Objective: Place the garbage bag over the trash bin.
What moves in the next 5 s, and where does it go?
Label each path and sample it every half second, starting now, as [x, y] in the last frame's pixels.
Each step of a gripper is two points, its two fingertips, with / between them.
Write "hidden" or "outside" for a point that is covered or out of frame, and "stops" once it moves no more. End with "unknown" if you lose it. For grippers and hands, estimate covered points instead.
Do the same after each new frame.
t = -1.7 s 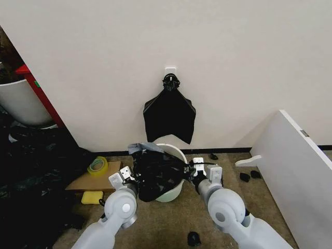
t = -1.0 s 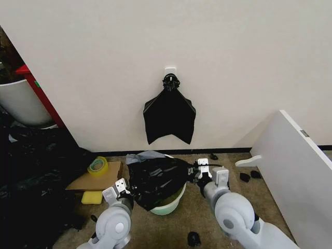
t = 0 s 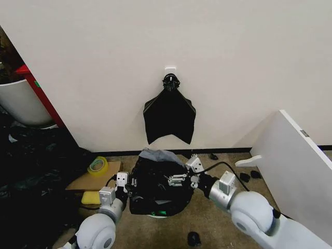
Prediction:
black garbage bag: [161, 184] [162, 187] [163, 191] [163, 192] [164, 192] [164, 191] [164, 190] [164, 189] [162, 187] [159, 185] [159, 183]
robot's left gripper: [137, 173]/[137, 173] [138, 173]/[139, 174] [139, 176]/[140, 176] [145, 175]/[145, 175] [148, 172]/[148, 172] [144, 169]/[144, 169] [142, 170]/[143, 170] [143, 171]/[143, 171] [142, 171]/[143, 171] [136, 176]/[136, 176] [137, 174]/[137, 174]
robot's right gripper: [177, 153]/[160, 168] [170, 155]/[160, 165] [166, 162]/[164, 164] [173, 153]/[173, 153] [186, 153]/[186, 153] [190, 162]/[190, 162] [192, 154]/[188, 158] [197, 149]/[187, 157] [207, 147]/[197, 153] [207, 145]/[190, 148] [187, 162]/[167, 171]

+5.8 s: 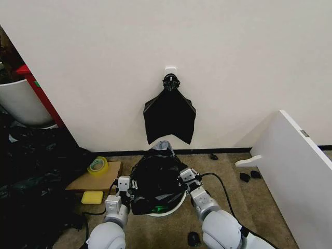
black garbage bag: [158, 180] [159, 176] [159, 173] [160, 171] [158, 173] [160, 176] [162, 179] [164, 182] [165, 185] [162, 183] [160, 182]
white trash bin: [159, 185] [159, 182] [158, 179] [158, 177] [157, 178] [157, 179] [160, 182] [162, 184] [164, 186] [161, 182] [160, 180]
robot's left gripper: [134, 173]/[134, 173] [133, 167]/[133, 167] [132, 166]/[133, 166] [134, 165]/[134, 165] [133, 168]/[133, 168] [132, 169]/[132, 169] [138, 168]/[138, 168] [139, 170]/[140, 170] [140, 170]/[140, 170] [135, 171]/[136, 171] [134, 173]/[135, 173]
robot's right gripper: [181, 165]/[178, 167] [190, 161]/[190, 161] [192, 160]/[192, 160] [188, 167]/[188, 167] [197, 164]/[191, 164] [208, 164]/[192, 170] [179, 185]/[167, 207] [176, 196]/[170, 208] [173, 207]/[173, 207] [171, 215]/[171, 216] [173, 220]/[173, 220]

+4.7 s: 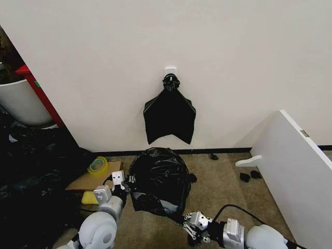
black garbage bag: [159, 183] [160, 182] [151, 172] [150, 169] [152, 167] [153, 167] [154, 168] [155, 167] [157, 167] [151, 165] [144, 165]
white trash bin: [159, 180] [160, 179] [152, 171] [150, 169] [152, 167] [153, 167] [154, 167] [155, 167] [157, 167] [151, 165] [145, 165]
robot's left gripper: [134, 171]/[134, 171] [136, 175]/[136, 175] [127, 171]/[128, 171] [127, 169]/[127, 169] [128, 168]/[128, 168] [129, 168]/[130, 168] [131, 169]/[131, 169] [130, 167]/[131, 167] [134, 169]/[134, 169] [127, 165]/[127, 165] [122, 156]/[122, 156]
robot's right gripper: [172, 219]/[172, 219] [174, 217]/[174, 217] [174, 205]/[172, 208] [176, 197]/[165, 207] [177, 197]/[163, 196] [172, 197]/[162, 195] [167, 195]/[166, 195] [169, 204]/[169, 204] [175, 198]/[175, 198] [180, 202]/[173, 204] [186, 189]/[170, 200]

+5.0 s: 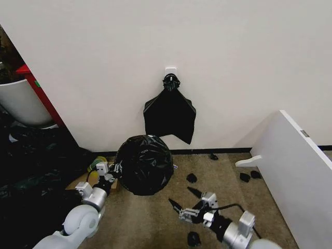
black garbage bag: [144, 165] [146, 176] [154, 186] [157, 186] [159, 187] [162, 188] [165, 188] [166, 189] [167, 188] [167, 189] [163, 182]
white trash bin: [145, 165] [149, 173] [157, 181] [160, 181] [162, 182] [164, 184] [167, 186] [167, 187] [168, 186] [168, 186] [164, 180]
robot's left gripper: [122, 156]/[122, 156] [125, 160]/[126, 160] [135, 163]/[135, 163] [139, 163]/[139, 163] [141, 164]/[141, 164] [141, 163]/[141, 163] [144, 164]/[145, 164] stops
robot's right gripper: [186, 189]/[170, 200] [203, 157]/[195, 160] [196, 159]/[188, 164] [189, 159]/[181, 163] [181, 161]/[177, 163] [180, 162]/[180, 162] [181, 153]/[181, 153] [186, 154]/[186, 154] [194, 153]/[190, 155] [207, 152]/[197, 156] [208, 146]/[199, 150]

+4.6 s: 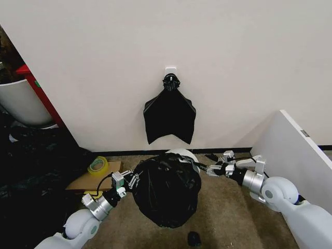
black garbage bag: [167, 189] [162, 180] [165, 177] [169, 176] [177, 180] [178, 185] [178, 185] [180, 186] [182, 188] [184, 190] [184, 190]
white trash bin: [168, 186] [163, 178] [165, 177] [169, 177] [177, 182] [178, 186] [178, 186] [180, 187] [182, 189] [184, 191] [184, 191]
robot's left gripper: [145, 164]/[146, 165] [143, 163]/[144, 164] [139, 159]/[139, 159] [147, 168]/[147, 168] [152, 168]/[152, 168] [152, 170]/[152, 170] [153, 170]/[153, 170] [154, 170]/[154, 170] [156, 172]/[157, 172] stops
robot's right gripper: [204, 156]/[195, 162] [209, 143]/[199, 147] [206, 152]/[191, 153] [183, 170]/[179, 170] [170, 178]/[169, 178] [176, 177]/[176, 177] [171, 179]/[171, 179] [179, 179]/[179, 180] [176, 179]/[176, 179] [180, 180]/[180, 180] [175, 185]/[175, 185]

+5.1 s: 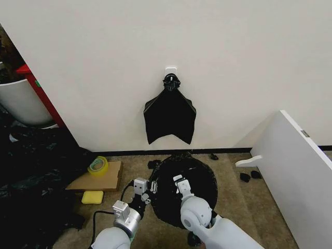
black garbage bag: [184, 190] [183, 190] [186, 191] [188, 193] [186, 192] [186, 193] [186, 194] [186, 196] [186, 195] [182, 191] [173, 182]
white trash bin: [184, 191] [183, 191] [186, 192] [188, 194] [186, 193] [186, 193] [186, 195] [186, 196] [186, 196] [182, 192] [173, 183]
robot's left gripper: [158, 173]/[158, 173] [158, 173]/[158, 173] [160, 171]/[161, 171] [163, 173]/[163, 173] [160, 175]/[160, 175] [159, 175]/[159, 175] [159, 175]/[159, 175] [161, 176]/[161, 177] [161, 177]/[161, 177] [159, 176]/[159, 176] [143, 176]/[143, 176]
robot's right gripper: [177, 183]/[177, 183] [176, 184]/[176, 184] [176, 191]/[176, 191] [177, 185]/[177, 185] [179, 185]/[179, 185] [181, 184]/[181, 184] [176, 183]/[176, 183] [174, 179]/[174, 179] [171, 179]/[171, 179] [174, 177]/[174, 177] [170, 166]/[161, 170]

